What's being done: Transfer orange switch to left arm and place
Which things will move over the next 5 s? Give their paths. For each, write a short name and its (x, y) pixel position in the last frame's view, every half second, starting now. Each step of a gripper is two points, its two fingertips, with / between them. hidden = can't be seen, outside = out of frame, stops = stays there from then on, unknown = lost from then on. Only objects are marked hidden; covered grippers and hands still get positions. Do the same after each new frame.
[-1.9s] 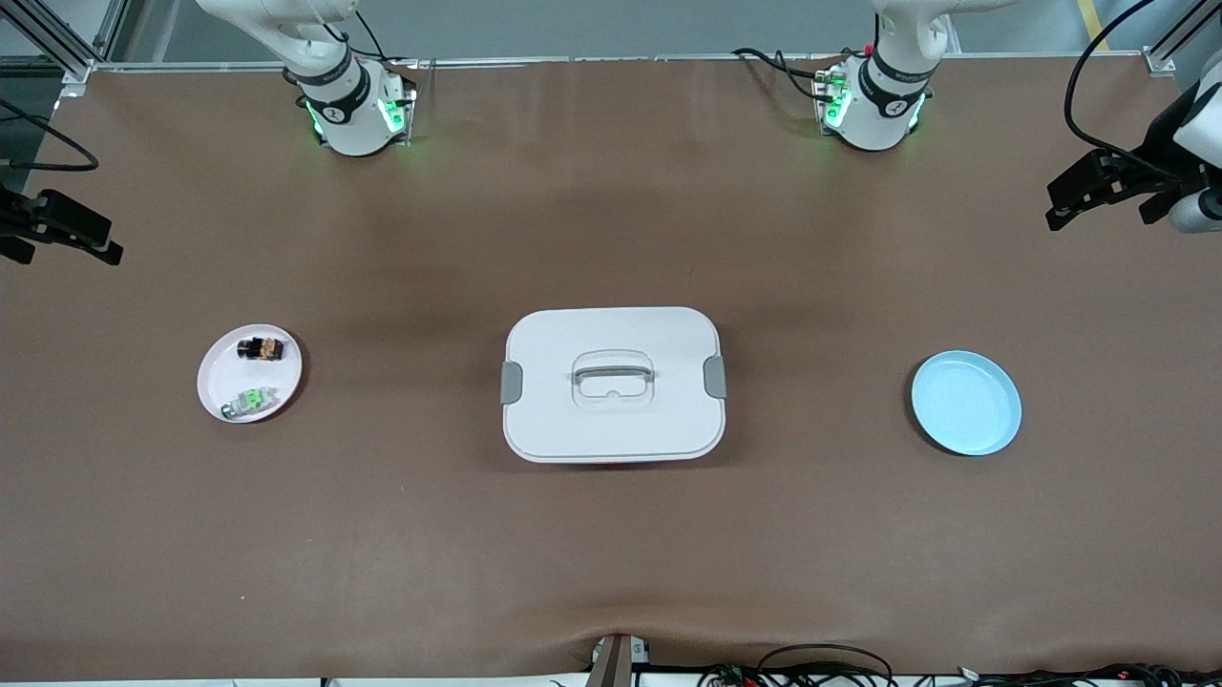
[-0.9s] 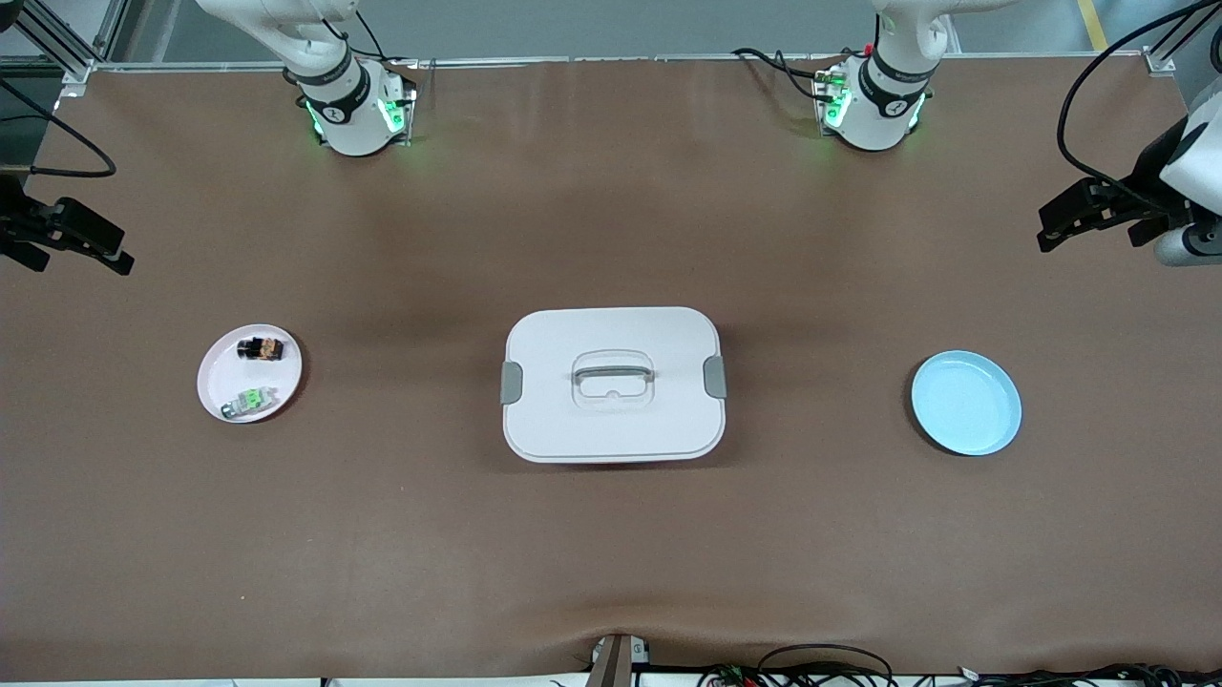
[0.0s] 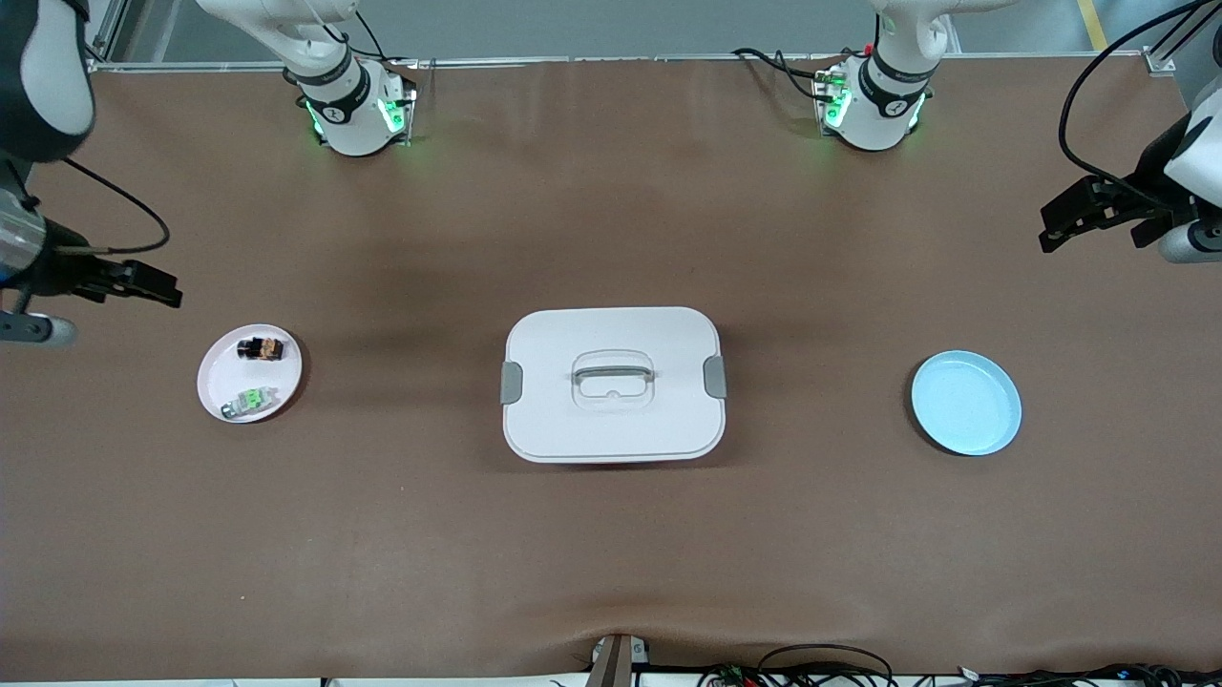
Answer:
orange and black switch: (260, 349) (260, 349) (260, 349) (260, 349) (260, 349) (260, 349) (260, 349) (260, 349) (250, 341) (231, 300) (277, 248)
robot's right gripper: (108, 296)/(177, 301) (170, 316)/(231, 320) (194, 345)/(249, 347) (217, 345)/(269, 346) (216, 347)/(266, 345) (227, 353)/(276, 351) (232, 350)/(280, 348) (242, 349)/(278, 347) (240, 346)/(276, 343) (195, 302)/(235, 300) (241, 217)/(288, 232)

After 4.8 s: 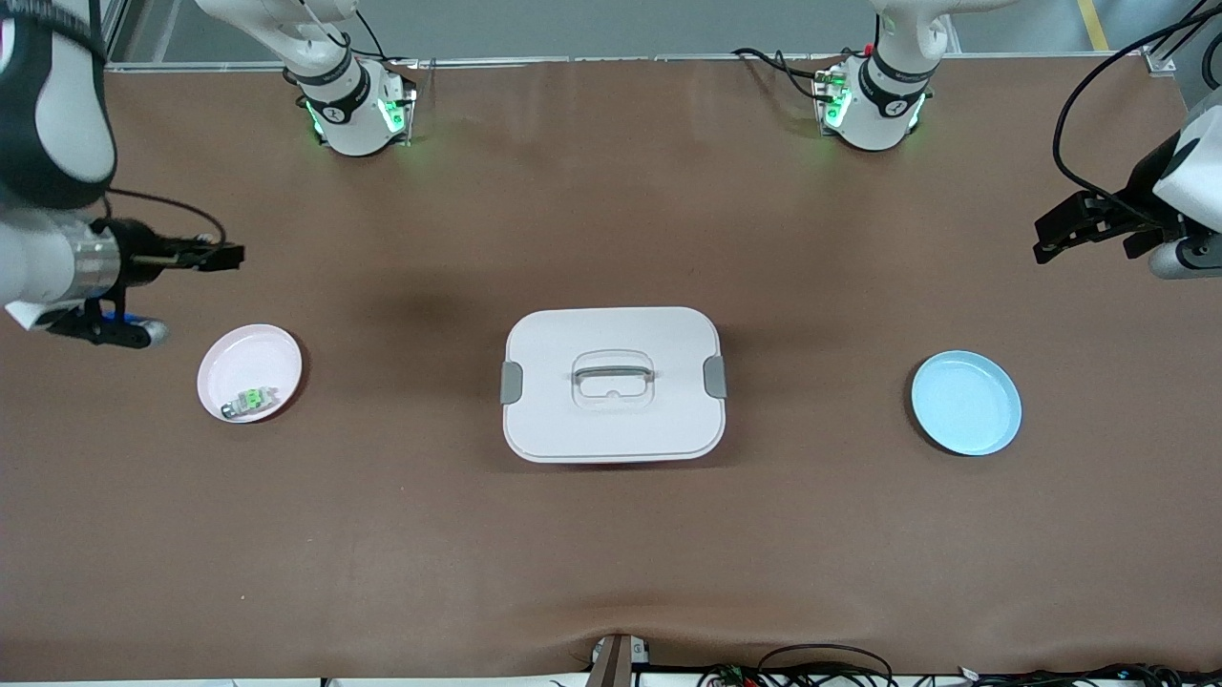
orange and black switch: (223, 256) (372, 234) (515, 219) (610, 246) (663, 261) (674, 265) (676, 267) (676, 269) (676, 269) (676, 269) (699, 281)
robot's left gripper: (1040, 257)/(1123, 252) (1041, 256)/(1124, 251) (998, 251)/(1069, 250) (937, 246)/(995, 246) (864, 247)/(922, 254) (792, 234)/(848, 258) (726, 253)/(773, 277) (681, 248)/(723, 269) (660, 256)/(701, 276) (656, 268)/(674, 276) (658, 271)/(677, 278)
robot's right gripper: (195, 245)/(241, 252) (353, 183)/(391, 211) (528, 197)/(551, 240) (632, 231)/(647, 280) (674, 236)/(684, 285) stops

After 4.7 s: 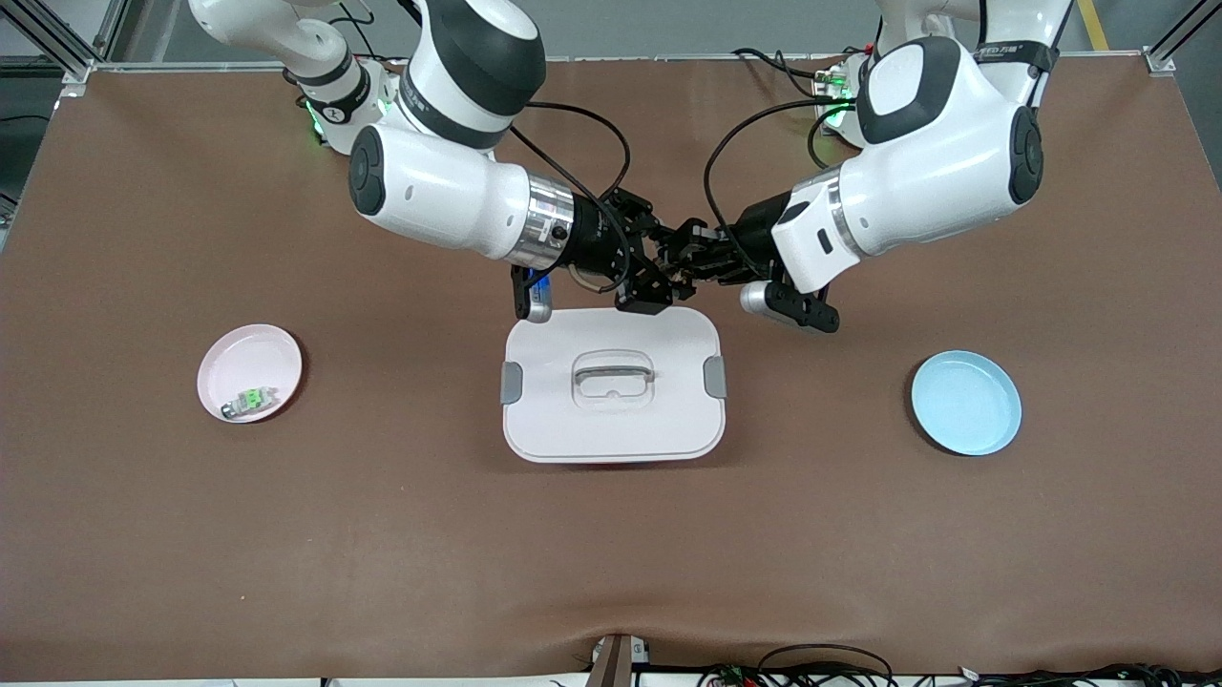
orange and black switch: (676, 269) (722, 294) (774, 320) (868, 356) (944, 388) (971, 407) (984, 416) (975, 411) stops
robot's left gripper: (656, 269)/(674, 276) (676, 284)/(696, 291) (758, 316)/(780, 322) (866, 359)/(887, 367) (941, 387)/(960, 400) (985, 407)/(998, 424) (981, 410)/(988, 428) (972, 406)/(975, 424) (966, 400)/(969, 419) (974, 390)/(984, 439) (1003, 397)/(1039, 448)
robot's right gripper: (680, 242)/(691, 291) (674, 235)/(688, 299) (620, 227)/(645, 288) (422, 217)/(465, 258) (262, 253)/(321, 267) (151, 272)/(213, 278) (95, 274)/(163, 277) (50, 271)/(124, 275) (35, 269)/(109, 275) stops

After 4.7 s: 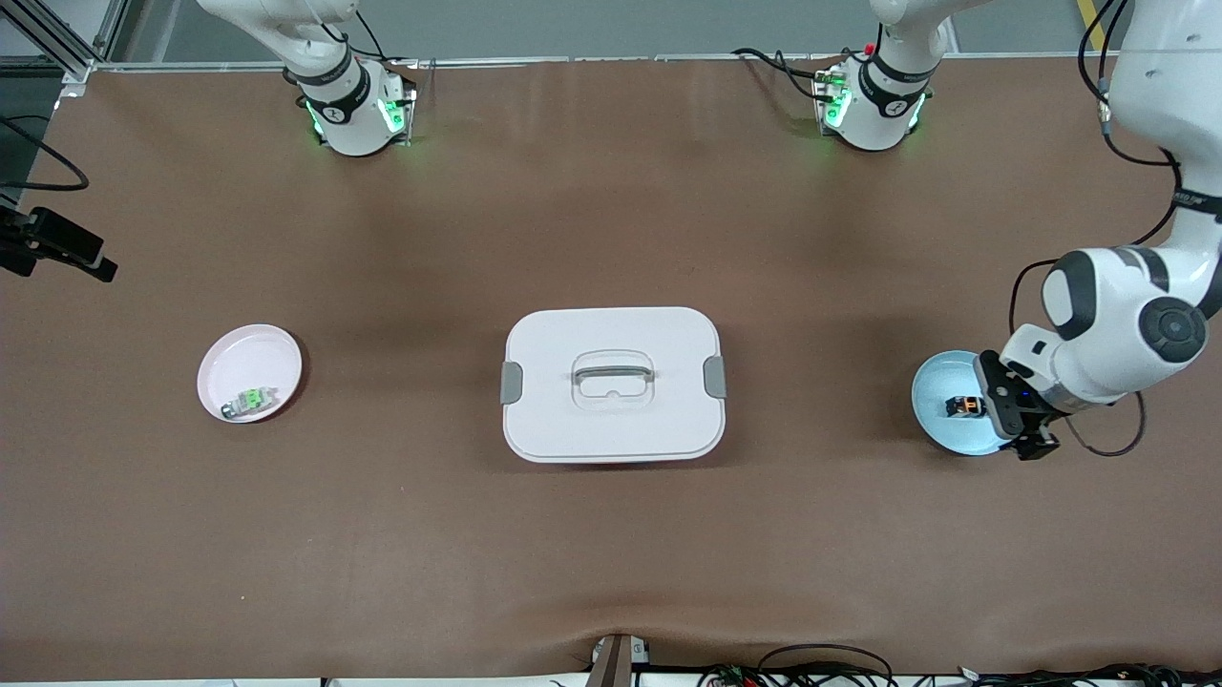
robot's left gripper: (989, 395)/(1008, 446) (1000, 398)/(1043, 447) (999, 415)/(1062, 450) (973, 418)/(1041, 433) (978, 396)/(1048, 399) (978, 355)/(1052, 350) (994, 339)/(1071, 332) (1007, 286)/(1090, 277) (996, 237)/(1078, 229) (1001, 195)/(1085, 189) (1020, 186)/(1104, 182)
robot's right gripper: (36, 269)/(111, 275) (37, 270)/(112, 274) (41, 269)/(117, 273) (60, 263)/(138, 266) stops

